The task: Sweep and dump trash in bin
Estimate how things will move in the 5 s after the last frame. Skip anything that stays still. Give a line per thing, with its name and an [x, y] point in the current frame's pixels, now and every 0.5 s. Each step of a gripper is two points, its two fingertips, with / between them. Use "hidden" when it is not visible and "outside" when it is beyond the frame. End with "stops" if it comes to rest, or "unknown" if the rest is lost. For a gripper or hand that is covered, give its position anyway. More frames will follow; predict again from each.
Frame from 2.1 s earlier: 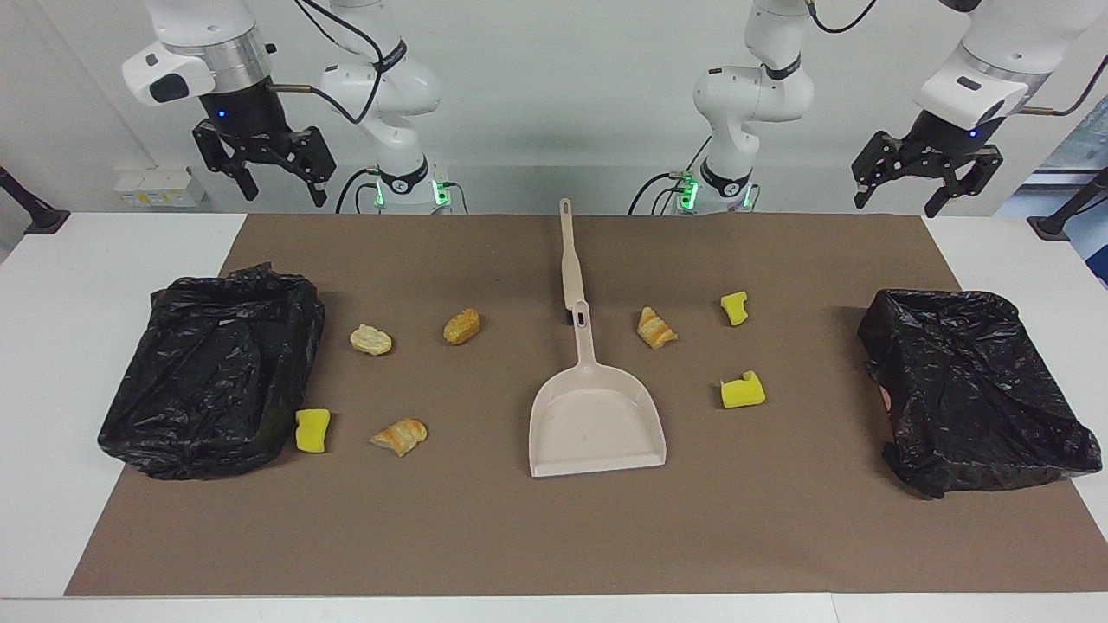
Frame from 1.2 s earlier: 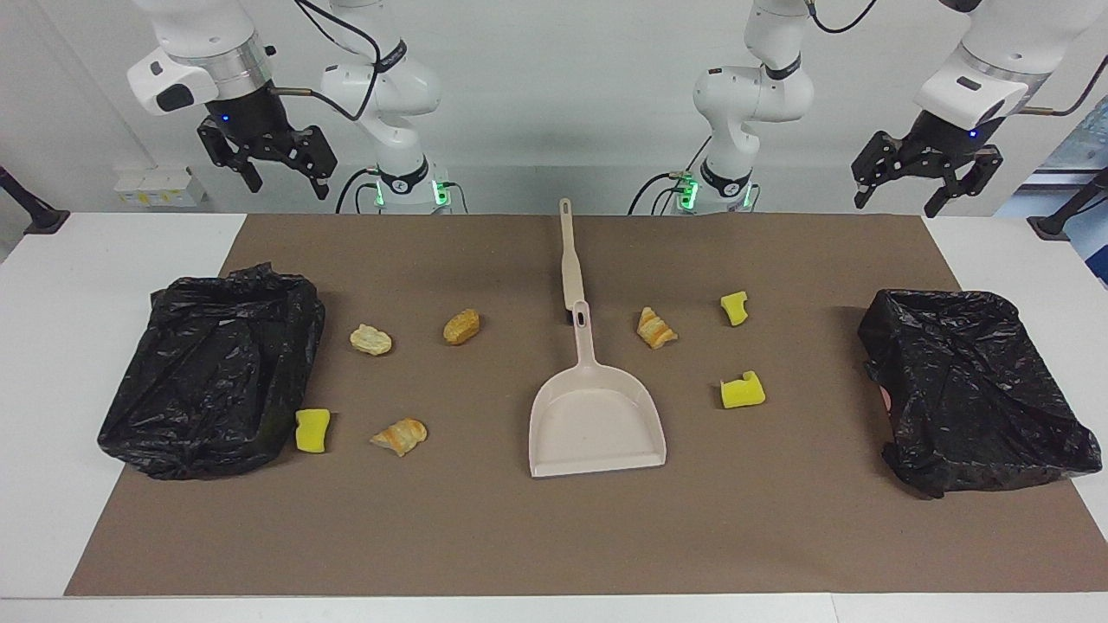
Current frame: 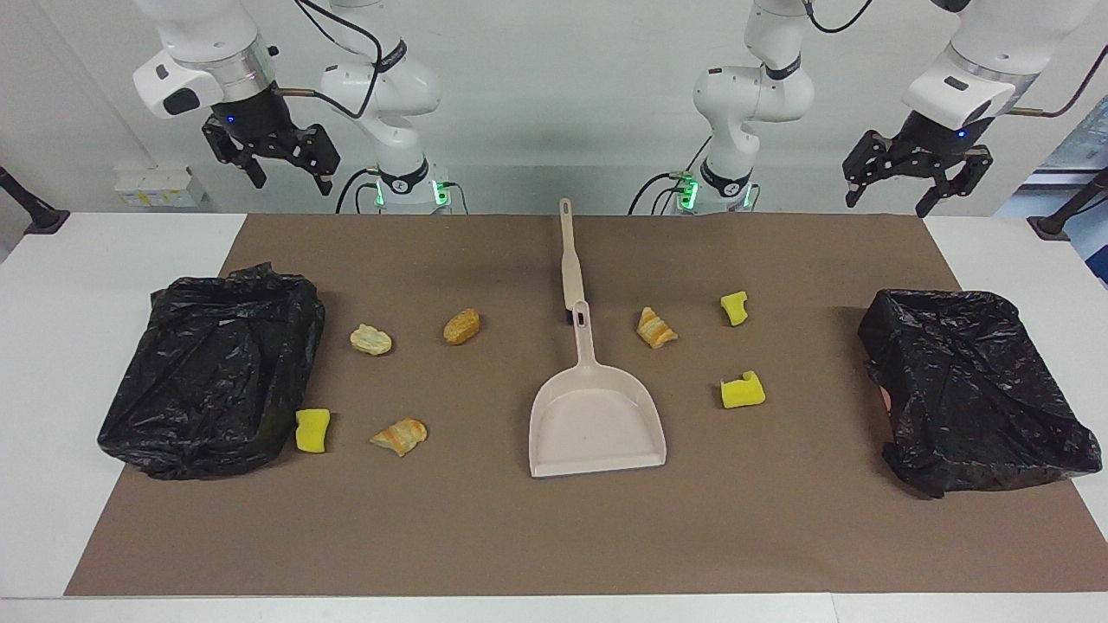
beige dustpan: [596, 408] [596, 408] [596, 408] [596, 408] [596, 408] [596, 408] [596, 408] [594, 407] [541, 384] [489, 361] [494, 350]
beige hand brush: [570, 261] [570, 261] [570, 261] [570, 261] [570, 261] [570, 261] [570, 261] [570, 261] [583, 264] [597, 266] [665, 283]
robot's left gripper: [853, 203]/[918, 212] [851, 204]/[916, 211] [721, 223]/[778, 226] [600, 220]/[648, 223] [557, 226]/[598, 228] [561, 232]/[602, 235] [558, 234]/[598, 237] [559, 233]/[590, 235] [566, 232]/[578, 233] [585, 231]/[597, 231] [644, 241]/[657, 239]
robot's right gripper: [264, 184]/[325, 191] [269, 183]/[329, 189] [314, 252]/[374, 255] [402, 327]/[458, 326] [490, 360]/[542, 360] [557, 358]/[606, 359] [567, 353]/[595, 353] [568, 349]/[584, 347] [476, 346]/[490, 336] [426, 335]/[434, 321] [441, 340]/[445, 324]

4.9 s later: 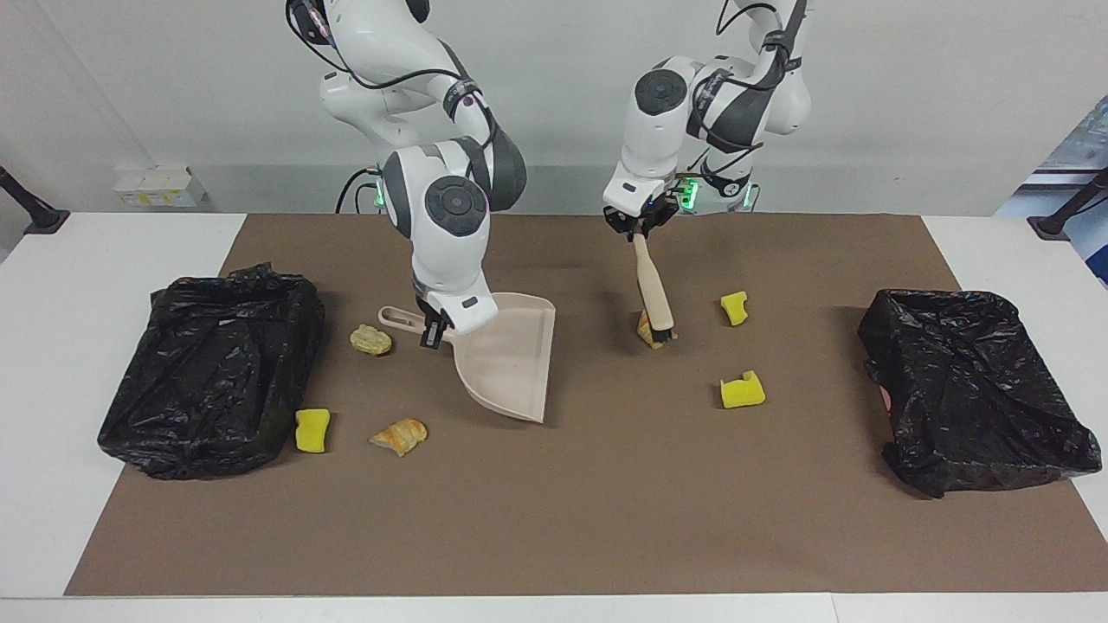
beige dustpan: [492, 351] [503, 344] [501, 341] [502, 340] [516, 333] [534, 330] [540, 332] [542, 332] [542, 332] [542, 332] [556, 325]
beige hand brush: [649, 279] [733, 302] [784, 327] [760, 349] [716, 347] [671, 330] [655, 322] [602, 303] [617, 296] [645, 301] [716, 281]
yellow sponge piece: [743, 391] [743, 391] [739, 391] [727, 389] [687, 377] [644, 368] [629, 367] [560, 349] [539, 346] [538, 346] [551, 337]
striped croissant piece: [654, 327] [654, 327] [654, 327] [654, 327] [654, 327] [639, 321] [624, 315] [593, 308] [598, 305] [614, 310] [624, 308]
robot's left gripper: [632, 239]/[644, 237] [707, 260]/[720, 257] [778, 284]/[791, 282] [758, 317]/[770, 315] [702, 305]/[714, 306] [660, 288]/[672, 288] [620, 273]/[632, 275] [589, 261]/[601, 262] [596, 257]/[608, 256] [646, 265]/[657, 260] [685, 245]/[695, 239]
robot's right gripper: [435, 340]/[439, 325] [449, 336]/[452, 321] [447, 333]/[450, 319] [448, 333]/[451, 318] [461, 326]/[463, 311] [485, 327]/[487, 314] [491, 330]/[493, 318] [491, 330]/[494, 317] [490, 331]/[492, 318] [490, 330]/[492, 318] [502, 324]/[503, 312]

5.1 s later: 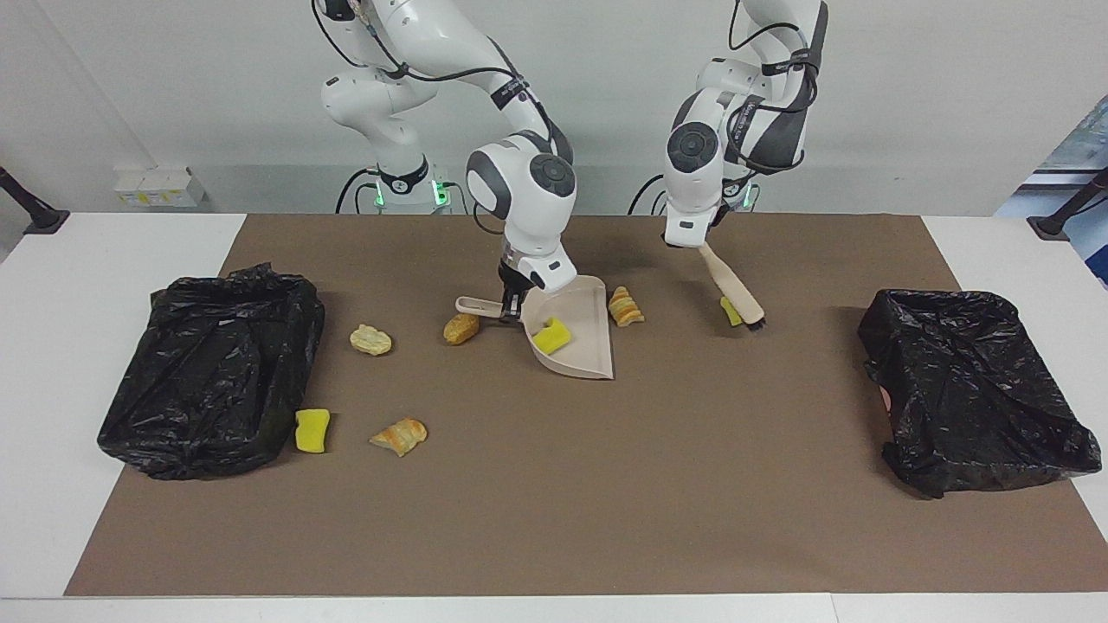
beige dustpan: [557, 324] [559, 321] [556, 315] [546, 312] [544, 310] [544, 310] [543, 310] [541, 315] [537, 318] [535, 319] [529, 322]
beige hand brush: [725, 279] [748, 271] [729, 289] [687, 300] [639, 291] [606, 282] [582, 282] [605, 281] [612, 281] [595, 301] [575, 337]
yellow sponge piece: [552, 336] [554, 332] [551, 327] [541, 326] [538, 322] [538, 322] [535, 324] [535, 329] [532, 334] stops
small yellow sponge piece: [734, 308] [733, 309] [721, 323] [675, 331] [621, 326] [586, 315] [558, 319] [580, 320] [593, 316] [582, 329] [562, 352]
striped croissant piece: [625, 308] [628, 308] [628, 308] [628, 308] [608, 300] [580, 294] [562, 298] [565, 303] [559, 308] [557, 309] [551, 313]
robot's left gripper: [690, 244]/[700, 237] [710, 238]/[720, 231] [703, 250]/[714, 246] [666, 263]/[678, 262] [618, 249]/[629, 250] [576, 240]/[588, 242] [588, 239]/[599, 240] [606, 232]/[618, 232] [592, 241]/[604, 242] [569, 271]/[581, 272] [555, 299]/[567, 300]
robot's right gripper: [505, 321]/[506, 309] [507, 315]/[509, 303] [503, 316]/[504, 303] [494, 316]/[494, 303] [491, 314]/[490, 302] [491, 314]/[490, 302] [489, 317]/[488, 304] [483, 323]/[483, 310] [483, 323]/[483, 310] stops

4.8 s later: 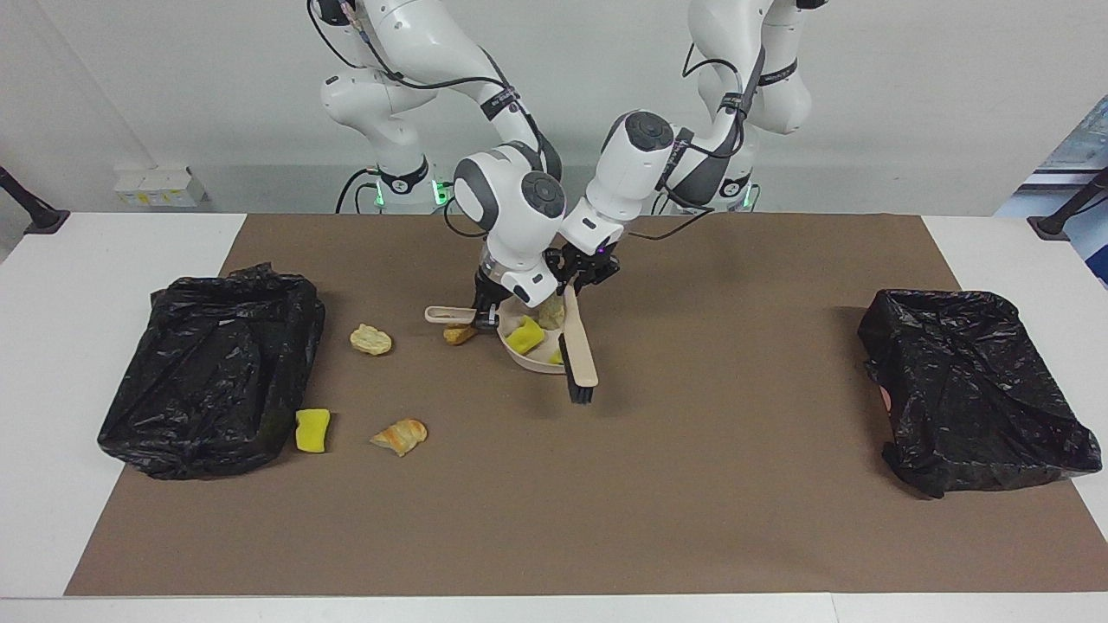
beige dustpan: [530, 322] [527, 323] [528, 325] [521, 324] [467, 302] [333, 299] [247, 303] [174, 316] [128, 337] [92, 321] [123, 314]
beige hand brush: [576, 334] [572, 342] [568, 328] [575, 291] [586, 253] [564, 234] stops
yellow sponge piece: [525, 336] [523, 337] [521, 337] [512, 338] [460, 318] [326, 315] [240, 318] [172, 328] [148, 340] [136, 326] [199, 334]
small yellow sponge piece: [563, 351] [559, 353] [549, 343] [538, 351] [489, 330] [359, 331] [273, 335] [205, 349] [180, 369] [180, 372] [170, 376]
striped croissant piece: [552, 311] [549, 315] [549, 310] [540, 307] [487, 283] [363, 280] [286, 286] [223, 303] [201, 327] [231, 322] [232, 322]
robot's left gripper: [558, 292]/[570, 293] [549, 302]/[562, 304] [555, 281]/[567, 282] [567, 240]/[580, 241] [574, 210]/[586, 210] [554, 197]/[564, 197] [554, 200]/[565, 200] [554, 201]/[569, 200] [547, 208]/[586, 208] [587, 251]/[633, 252] [666, 264]/[720, 265]
robot's right gripper: [477, 326]/[476, 313] [470, 329]/[470, 316] [475, 335]/[475, 321] [466, 340]/[465, 326] [407, 323]/[405, 308] [265, 319]/[264, 302] [68, 304]/[74, 287] [51, 306]/[59, 289] [42, 308]/[48, 290] [13, 279]/[18, 260] [61, 286]/[63, 267]

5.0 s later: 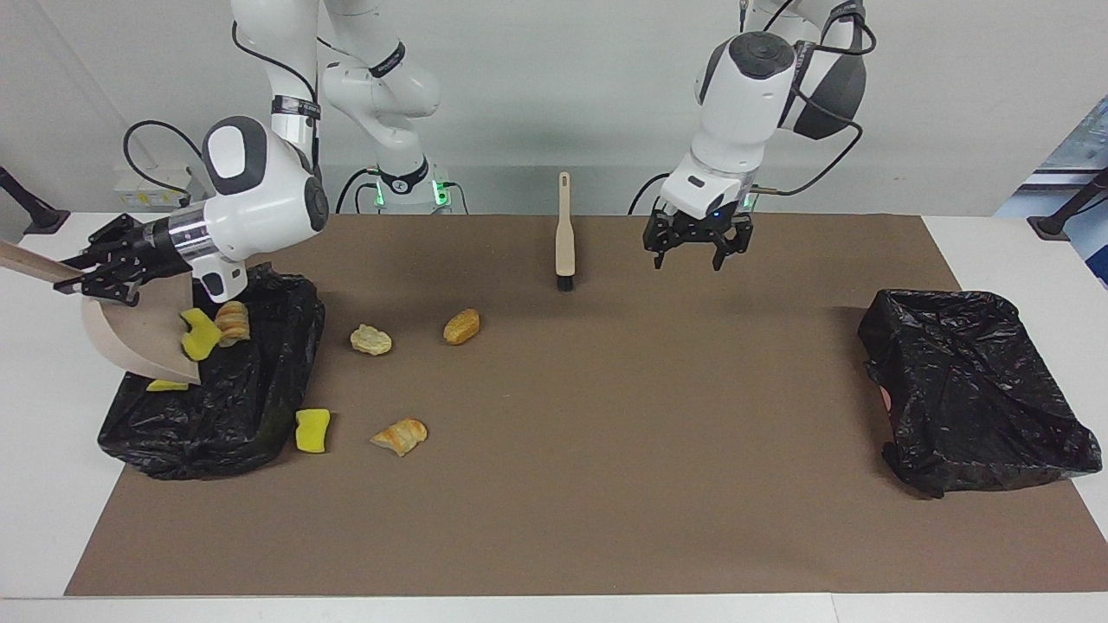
beige dustpan: [123, 315] [119, 296] [211, 310] [276, 334] [354, 343] [447, 347] [516, 367] [548, 393] stops
robot's left gripper: [664, 264]/[718, 266] [751, 237]/[810, 239] [798, 220]/[860, 224] [801, 214]/[864, 220] [810, 212]/[873, 220] [831, 213]/[894, 220] [831, 213]/[894, 220] [837, 213]/[900, 220] [834, 214]/[897, 221] [790, 228]/[855, 240] [698, 258]/[759, 273]
robot's right gripper: [61, 287]/[63, 268] [53, 249]/[61, 232] [141, 281]/[152, 267] [200, 295]/[217, 285] [314, 292]/[331, 286] [439, 287]/[456, 285] [520, 310]/[536, 311] [549, 338]/[566, 339] [542, 335]/[589, 336] [528, 278]/[576, 275] [522, 240]/[568, 238]

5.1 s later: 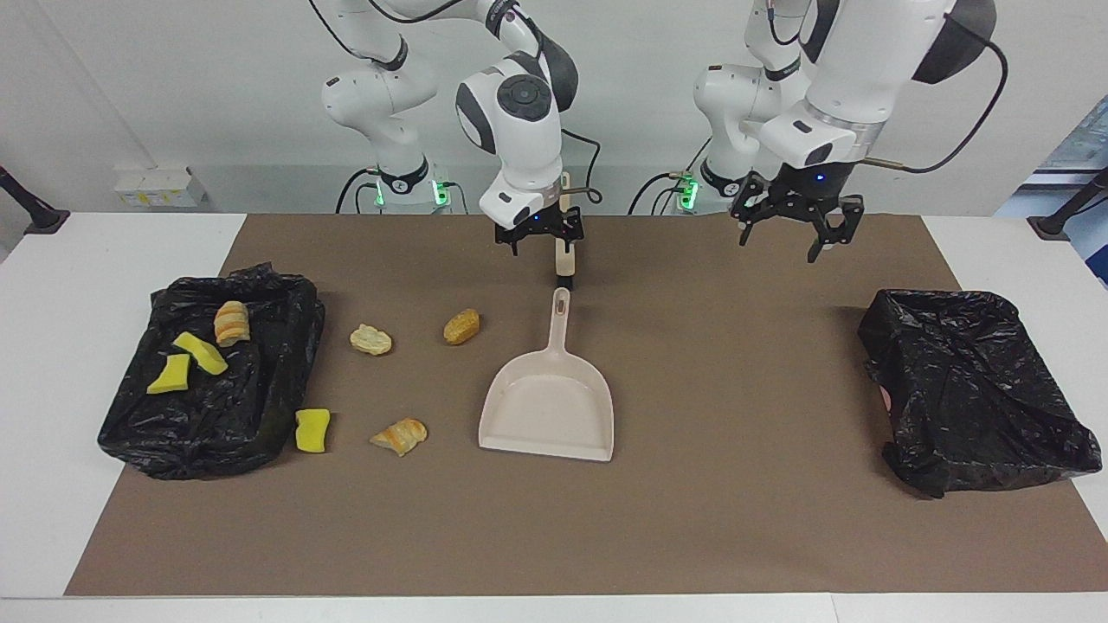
beige dustpan: [549, 395] [549, 395] [549, 395] [549, 395] [549, 394] [556, 388] [569, 376] [584, 364] [594, 354] [614, 326] [618, 313]
beige hand brush: [564, 232] [564, 232] [564, 232] [564, 232] [564, 232] [564, 233] [565, 235] [560, 241] [533, 258] [465, 284] [383, 337]
robot's left gripper: [683, 262]/[743, 278] [593, 303]/[644, 317] [557, 318]/[604, 331] [536, 330]/[582, 339] [544, 336]/[578, 342] [557, 337]/[573, 340] [595, 308]/[610, 312] [620, 312]/[632, 320] [639, 301]/[648, 312] [660, 289]/[667, 300] [665, 279]/[671, 290]
robot's right gripper: [523, 237]/[568, 235] [529, 208]/[573, 207] [534, 188]/[575, 190] [543, 194]/[582, 196] [547, 202]/[583, 204] [556, 209]/[581, 210] [564, 213]/[575, 213] [559, 218]/[570, 219] [525, 226]/[536, 228] [465, 249]/[477, 252] [362, 306]/[376, 308]

